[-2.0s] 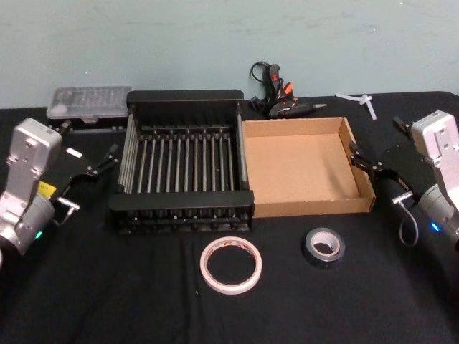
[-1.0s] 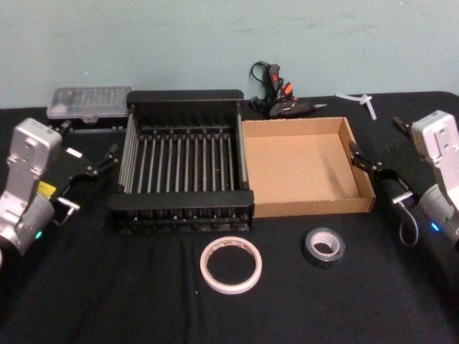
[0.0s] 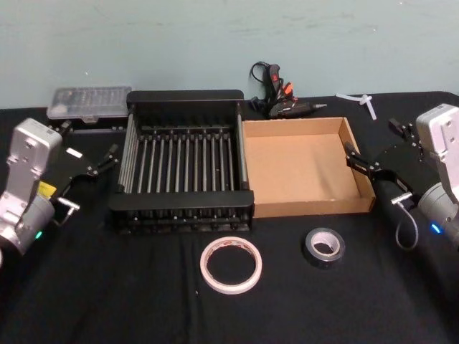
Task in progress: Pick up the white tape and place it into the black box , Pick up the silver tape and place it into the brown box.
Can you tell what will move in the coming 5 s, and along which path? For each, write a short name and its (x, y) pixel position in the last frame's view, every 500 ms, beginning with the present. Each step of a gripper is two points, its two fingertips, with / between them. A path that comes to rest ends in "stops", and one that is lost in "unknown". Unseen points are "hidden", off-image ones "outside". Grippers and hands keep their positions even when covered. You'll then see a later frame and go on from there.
silver tape roll: (324, 248) (324, 248) (324, 248) (324, 248) (324, 248) (324, 248) (324, 248) (324, 248) (328, 247) (331, 246) (333, 233)
robot's right gripper: (348, 139)/(390, 119) (342, 150)/(384, 133) (332, 181)/(374, 165) (326, 216)/(365, 200) (326, 231)/(364, 214) (325, 235)/(363, 218) (324, 236)/(361, 219) (323, 236)/(360, 219) (330, 232)/(353, 222) (340, 229)/(346, 226) (340, 222)/(346, 219)

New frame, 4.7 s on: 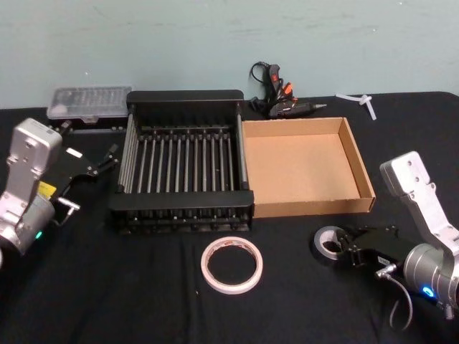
silver tape roll: (333, 246) (333, 222) (332, 192) (329, 157) (318, 164) (316, 170) stops
robot's right gripper: (340, 229)/(346, 226) (340, 212)/(346, 209) (342, 171)/(348, 168) (341, 137)/(347, 134) (326, 148)/(332, 146) (325, 151)/(331, 150) (318, 153)/(336, 146) (310, 156)/(344, 144) (310, 150)/(347, 138) (307, 160)/(344, 145) (292, 200)/(327, 178)

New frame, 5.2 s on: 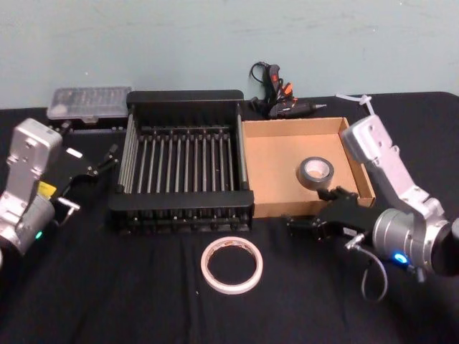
robot's right gripper: (284, 211)/(319, 188) (257, 231)/(289, 207) (242, 247)/(274, 220) (234, 256)/(266, 229) (234, 259)/(265, 232) (233, 258)/(264, 230) (232, 258)/(263, 229) (231, 260)/(262, 232) (231, 260)/(262, 232) (235, 256)/(257, 236) (244, 249)/(251, 242)

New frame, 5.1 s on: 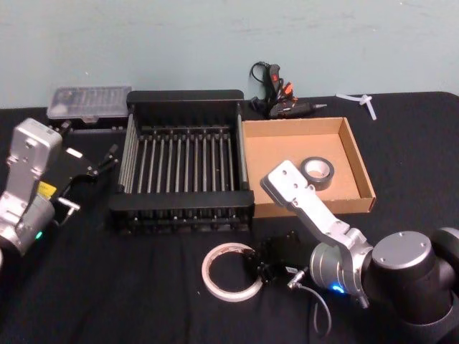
white tape roll: (232, 272) (235, 272) (232, 259) (229, 232) (227, 189) (221, 156) (210, 133) (201, 139) (208, 149) (209, 152) (209, 155)
robot's right gripper: (245, 248)/(250, 243) (247, 246)/(250, 243) (245, 232)/(249, 229) (240, 211)/(244, 207) (243, 162)/(247, 159) (241, 127)/(245, 124) (227, 104)/(231, 101) (216, 116)/(219, 113) (213, 117)/(219, 112) (205, 122)/(226, 104) (200, 127)/(234, 99)

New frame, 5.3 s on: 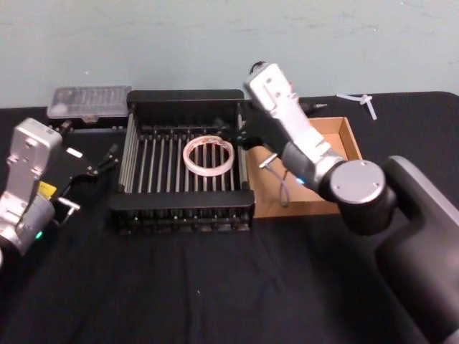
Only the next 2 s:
robot's right gripper: (219, 115)/(254, 87) (292, 116)/(332, 94) (326, 144)/(367, 126) stops

